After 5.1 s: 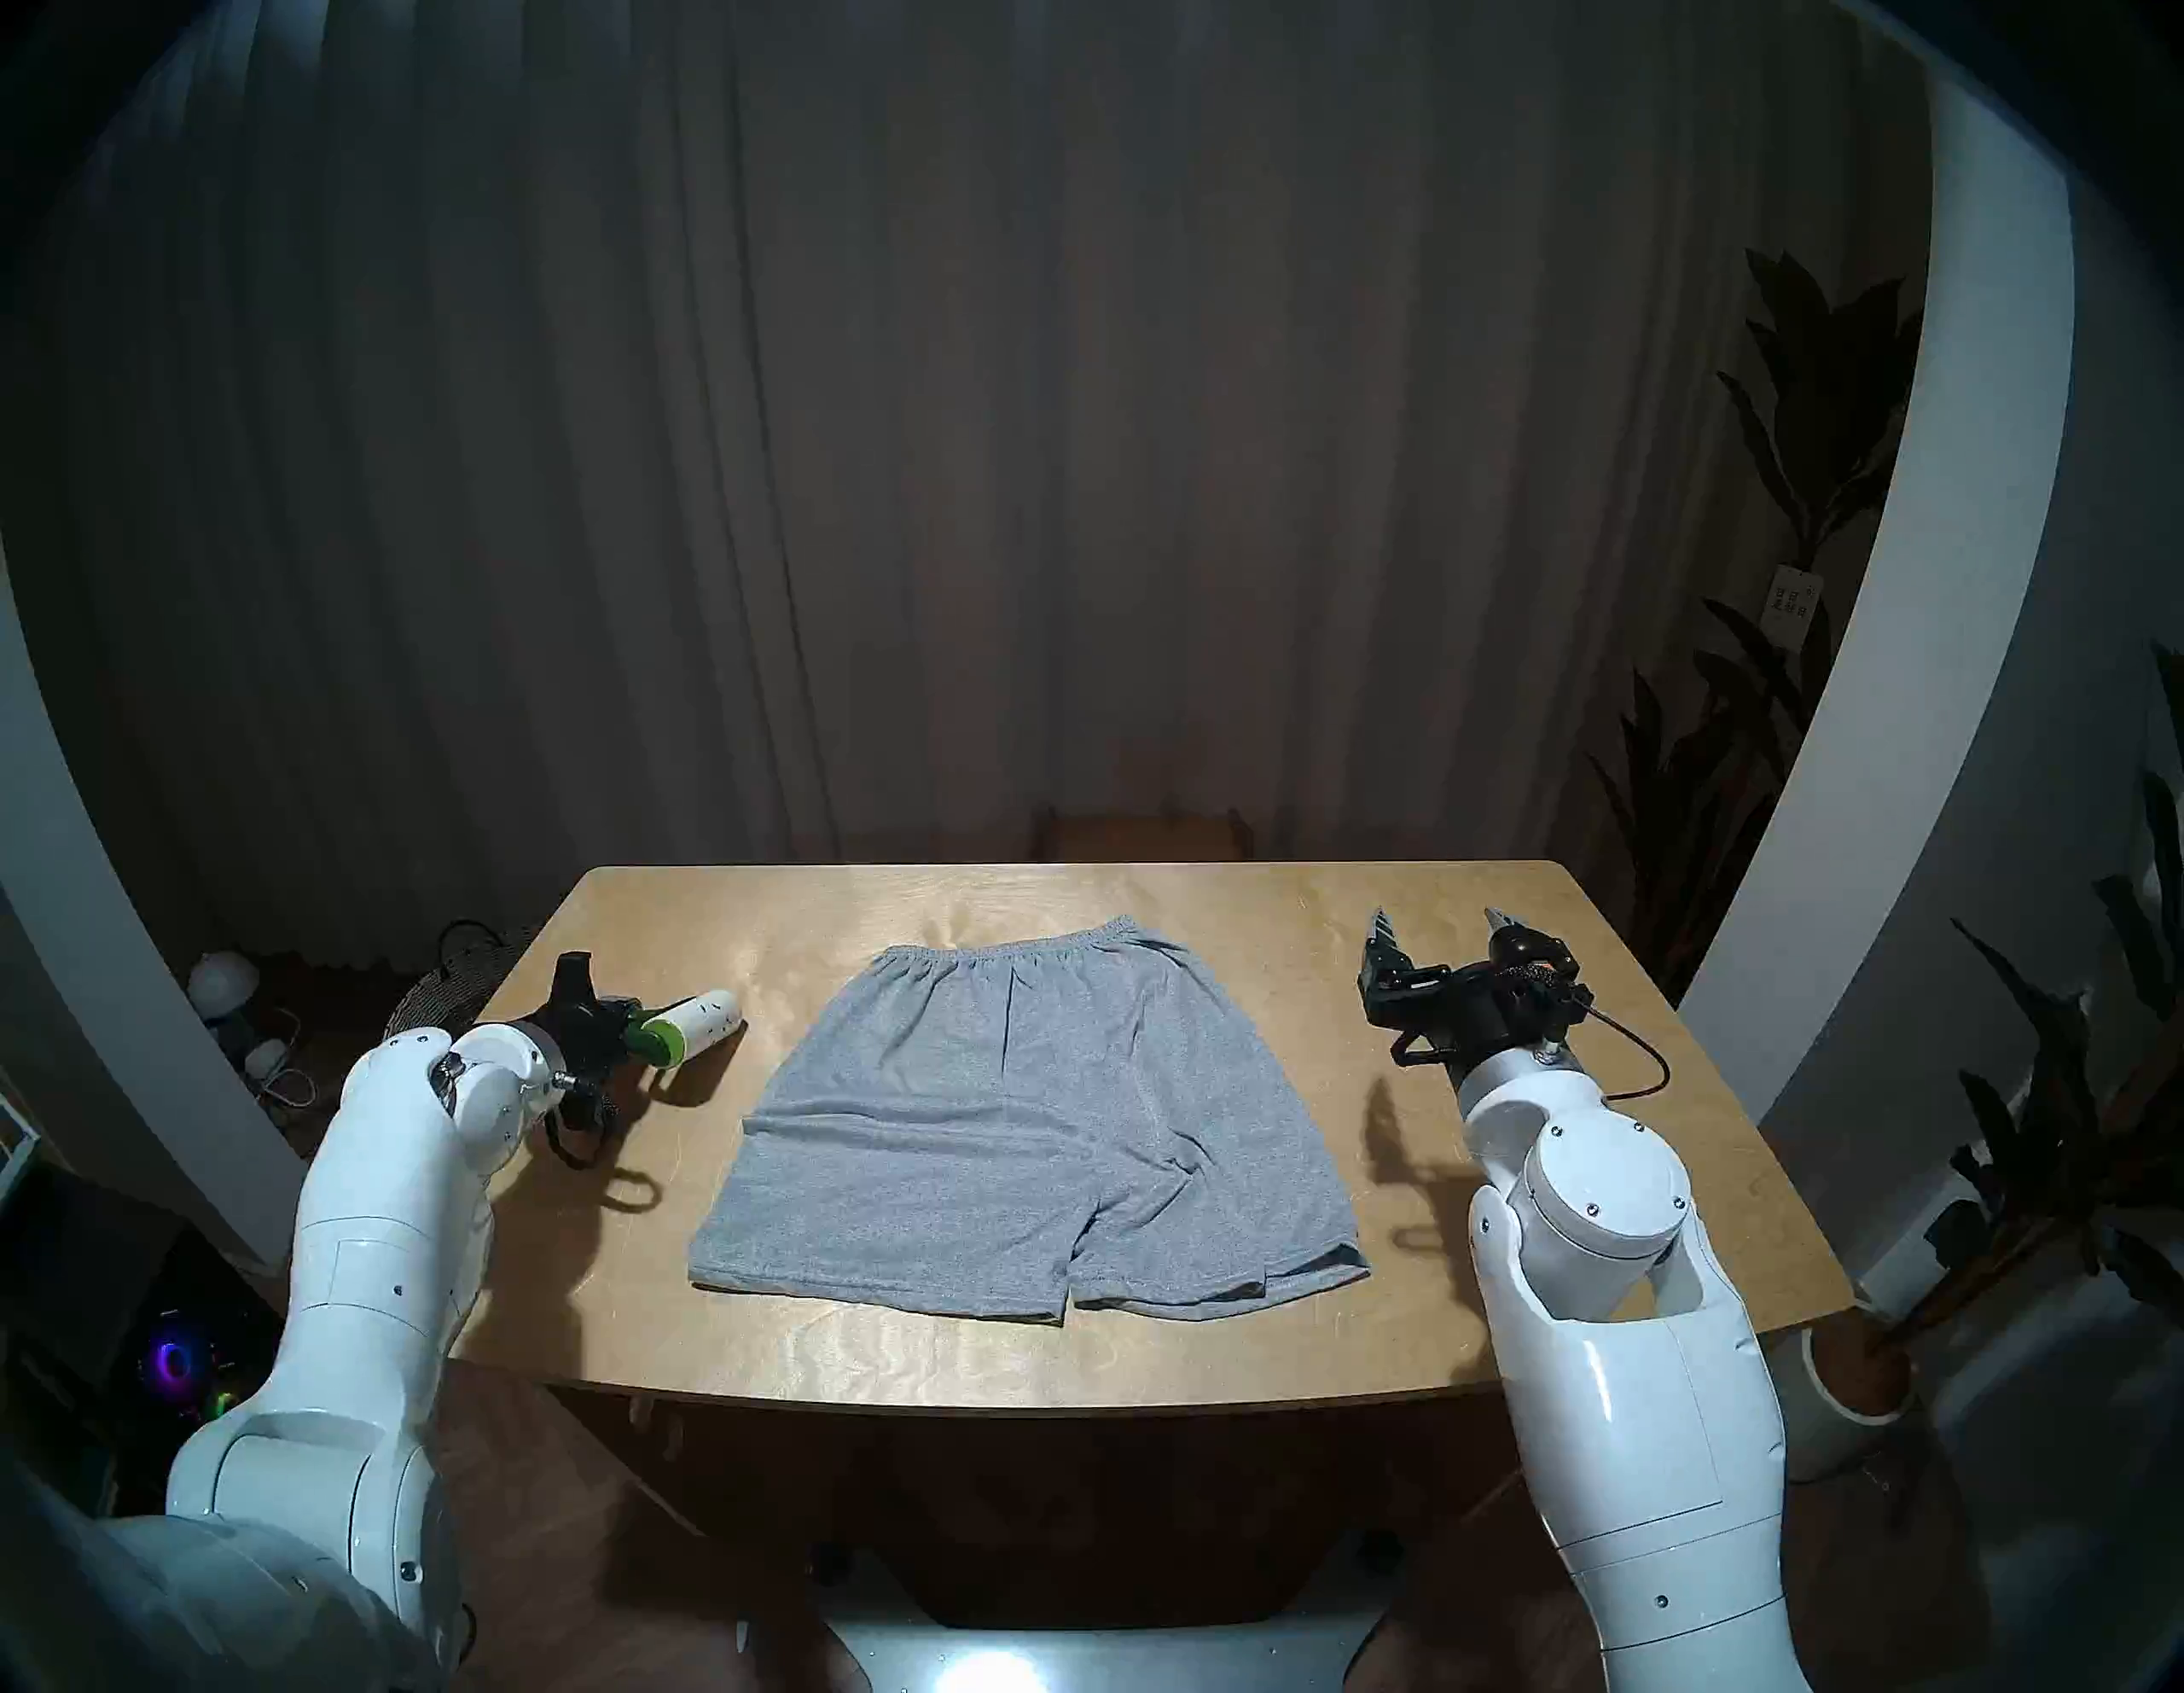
robot's left gripper: (641, 1017)/(640, 1007) (634, 1030)/(635, 1020) (631, 1048)/(633, 1025) (615, 1061)/(619, 987) (585, 1090)/(594, 1009) (557, 1016)/(602, 944) (612, 952)/(683, 902) (662, 955)/(751, 933) (676, 886)/(777, 893) (607, 867)/(705, 868) (635, 880)/(727, 893)
robot's right gripper: (1481, 911)/(1380, 910) (1471, 912)/(1371, 911) (1467, 911)/(1368, 911) (1466, 911)/(1366, 912) (1455, 908)/(1356, 911) (1450, 913)/(1353, 917) (1439, 928)/(1343, 934) (1406, 938)/(1311, 950) (1385, 935)/(1292, 952) stops

